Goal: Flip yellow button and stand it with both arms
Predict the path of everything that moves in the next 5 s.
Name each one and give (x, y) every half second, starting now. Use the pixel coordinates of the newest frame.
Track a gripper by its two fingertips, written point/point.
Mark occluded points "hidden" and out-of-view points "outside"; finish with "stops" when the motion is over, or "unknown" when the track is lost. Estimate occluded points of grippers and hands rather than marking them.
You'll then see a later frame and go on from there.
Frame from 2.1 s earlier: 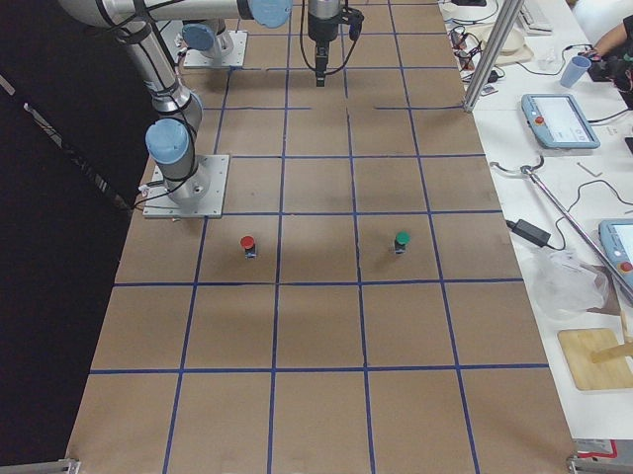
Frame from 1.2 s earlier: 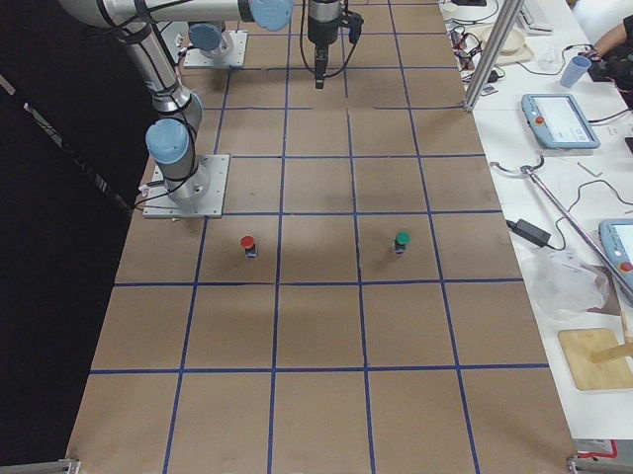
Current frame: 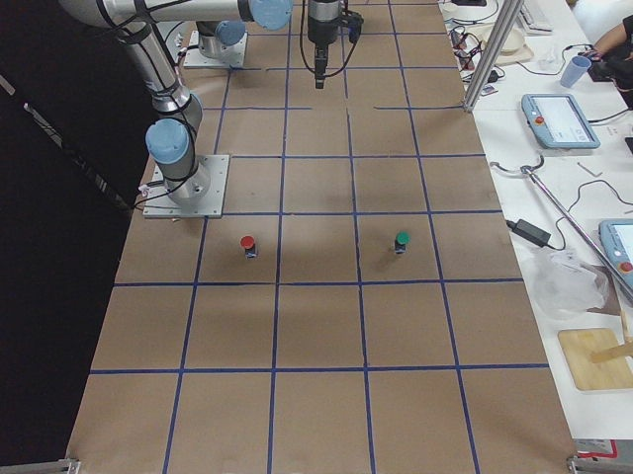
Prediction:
black robot gripper: (319, 89)/(319, 82) (319, 90)/(319, 83) (319, 91)/(319, 85) (317, 91)/(317, 85) (315, 92)/(315, 85) (313, 86)/(314, 79) (312, 76)/(314, 69) (311, 66)/(314, 60) outside outside outside

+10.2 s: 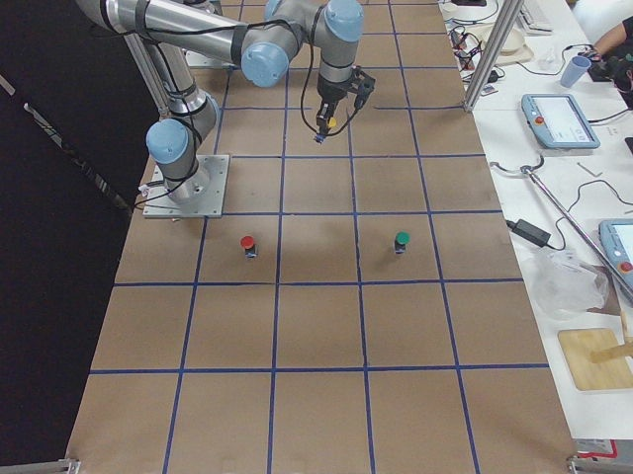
yellow push button: (325, 130) (324, 161) (323, 191) (322, 222) (328, 244) (325, 241) (323, 237) stops
black robot gripper: (319, 135)/(323, 132) (318, 166)/(324, 163) (317, 197)/(324, 195) (316, 228)/(324, 226) (319, 253)/(329, 251) (316, 250)/(326, 248) (313, 247)/(323, 245) (312, 250)/(322, 247) (312, 252)/(322, 249) (318, 220)/(326, 216) (327, 173)/(332, 168)

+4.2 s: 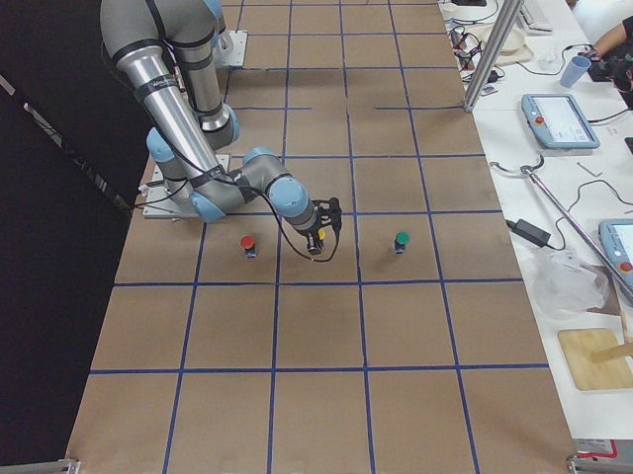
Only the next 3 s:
black robot gripper: (312, 253)/(321, 250) (321, 206)/(328, 202) (330, 159)/(334, 153) (339, 112)/(341, 105) (332, 100)/(334, 94) (324, 90)/(327, 84) (320, 85)/(322, 79)

